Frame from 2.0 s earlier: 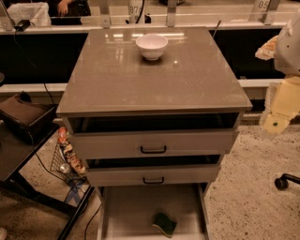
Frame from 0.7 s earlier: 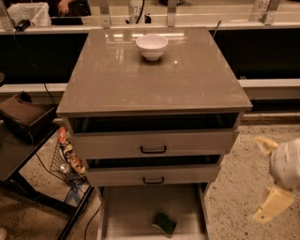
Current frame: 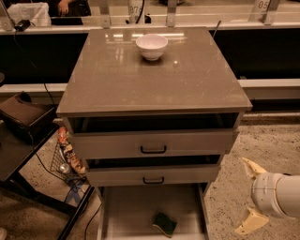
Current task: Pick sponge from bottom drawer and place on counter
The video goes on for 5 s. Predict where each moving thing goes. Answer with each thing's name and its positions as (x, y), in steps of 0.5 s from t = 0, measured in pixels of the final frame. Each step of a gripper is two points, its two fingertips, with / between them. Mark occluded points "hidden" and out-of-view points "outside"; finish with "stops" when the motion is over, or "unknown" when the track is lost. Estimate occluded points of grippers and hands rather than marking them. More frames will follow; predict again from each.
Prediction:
robot gripper with yellow fingers: (242, 158)/(237, 233) (236, 161)/(228, 232) (217, 172)/(206, 234) (197, 183)/(182, 237) (184, 190)/(167, 238) (180, 195)/(161, 238) (177, 196)/(159, 238) (177, 198)/(161, 238) (177, 198)/(164, 238) (176, 201)/(165, 238) (173, 207)/(165, 238)

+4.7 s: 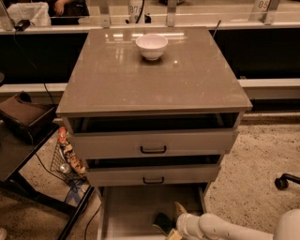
green and yellow sponge: (165, 225) (164, 226) (164, 227) (163, 233) (163, 233) (168, 231) (179, 222) (201, 204) (221, 191) (238, 184) (238, 183)
robot gripper with yellow fingers: (175, 203)/(166, 238) (171, 210)/(165, 238) (167, 217)/(164, 238) (164, 223)/(161, 238) (164, 223)/(160, 238) (168, 221)/(165, 238) (179, 212)/(176, 230) (200, 195)/(197, 212) (222, 182)/(218, 200) (239, 174)/(234, 194) (239, 173)/(233, 193)

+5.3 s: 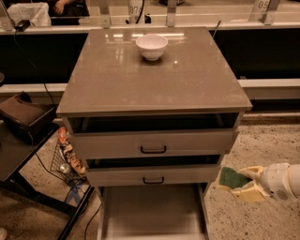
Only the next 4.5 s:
green and yellow sponge: (236, 181) (244, 156) (240, 125) (218, 89) (184, 67) (161, 73) (138, 86) (128, 86) (124, 85) (121, 83)
robot gripper with yellow fingers: (237, 172)/(231, 192) (245, 144)/(238, 166) (242, 112)/(235, 135) (223, 77)/(213, 96) (187, 57)/(178, 71) (164, 63)/(155, 78) (142, 75)/(133, 91) (131, 75)/(123, 92) (126, 73)/(119, 91) (123, 72)/(116, 90)

